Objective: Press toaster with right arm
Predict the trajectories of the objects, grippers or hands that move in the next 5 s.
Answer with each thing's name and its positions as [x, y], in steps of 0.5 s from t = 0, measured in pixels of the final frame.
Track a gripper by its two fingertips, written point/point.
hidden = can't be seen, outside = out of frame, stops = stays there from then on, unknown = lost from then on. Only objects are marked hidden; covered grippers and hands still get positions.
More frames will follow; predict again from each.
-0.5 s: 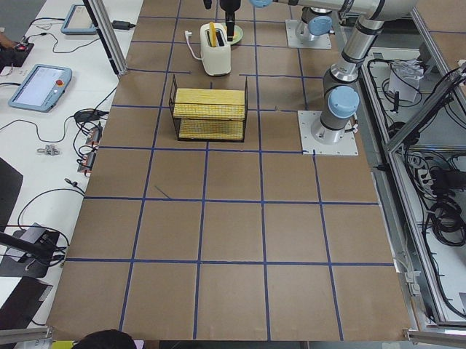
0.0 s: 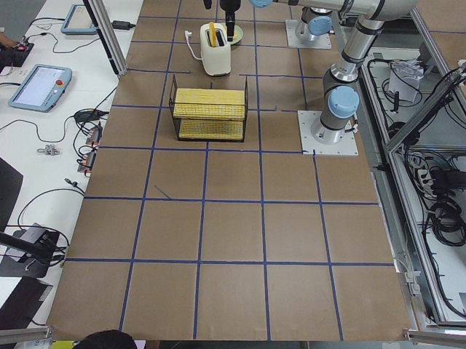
left gripper: [207, 9]/[209, 9] [207, 9]/[209, 9] [207, 9]/[209, 9] [207, 9]/[209, 9] [207, 9]/[209, 9] [207, 13]/[209, 13] [207, 18]/[209, 18] [208, 22]/[210, 22] [208, 24]/[210, 24] [208, 26]/[210, 26] [208, 28]/[210, 28]

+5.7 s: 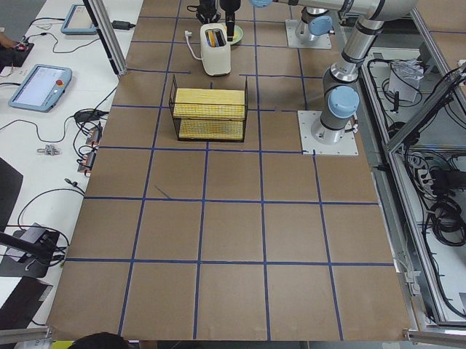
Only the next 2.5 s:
left gripper: [208, 31]/[210, 31] [207, 19]/[209, 19] [207, 9]/[209, 9] stops

